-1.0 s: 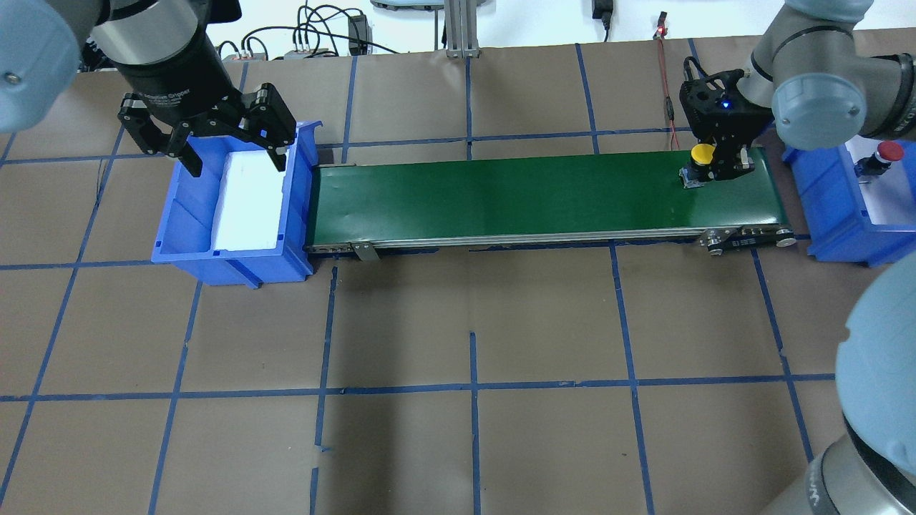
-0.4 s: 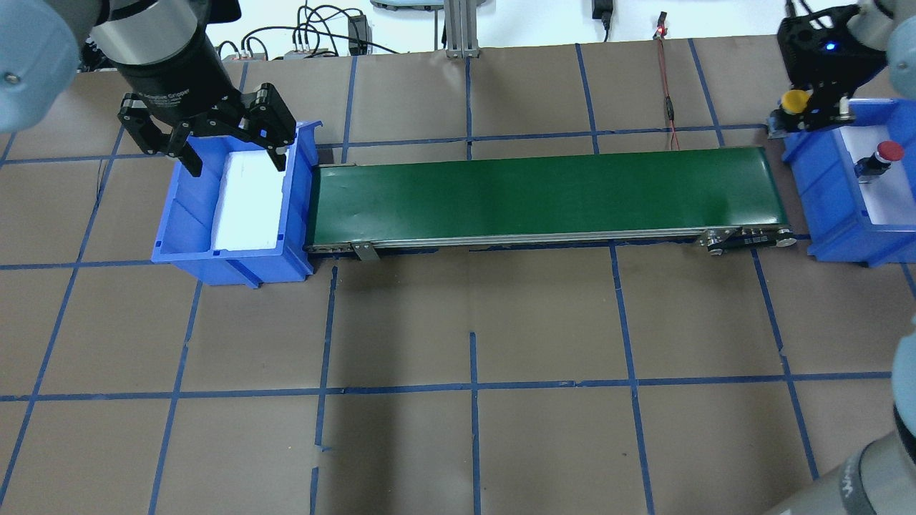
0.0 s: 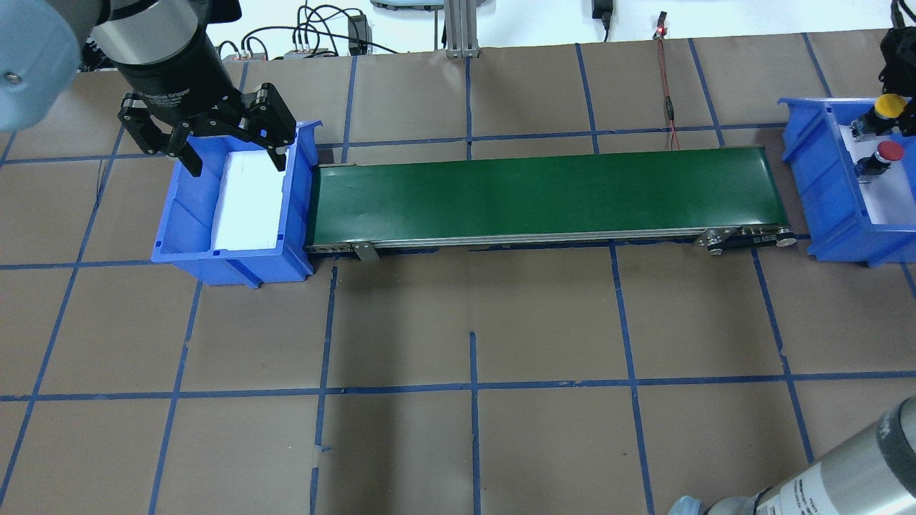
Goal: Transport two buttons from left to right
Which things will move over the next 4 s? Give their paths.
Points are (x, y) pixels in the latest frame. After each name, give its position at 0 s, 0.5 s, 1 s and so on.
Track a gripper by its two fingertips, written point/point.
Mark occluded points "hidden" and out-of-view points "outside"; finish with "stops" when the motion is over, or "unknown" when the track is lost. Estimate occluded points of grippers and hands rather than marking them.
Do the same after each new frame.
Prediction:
yellow push button: (879, 116) (867, 142) (858, 150) stops
robot's right gripper: (880, 132)/(873, 113) (868, 158)/(861, 140) (847, 174)/(840, 154) (890, 167)/(870, 120) outside/(906, 90) (816, 125)/(820, 71) (690, 125)/(727, 77) (637, 116)/(702, 88) (630, 107)/(702, 89)

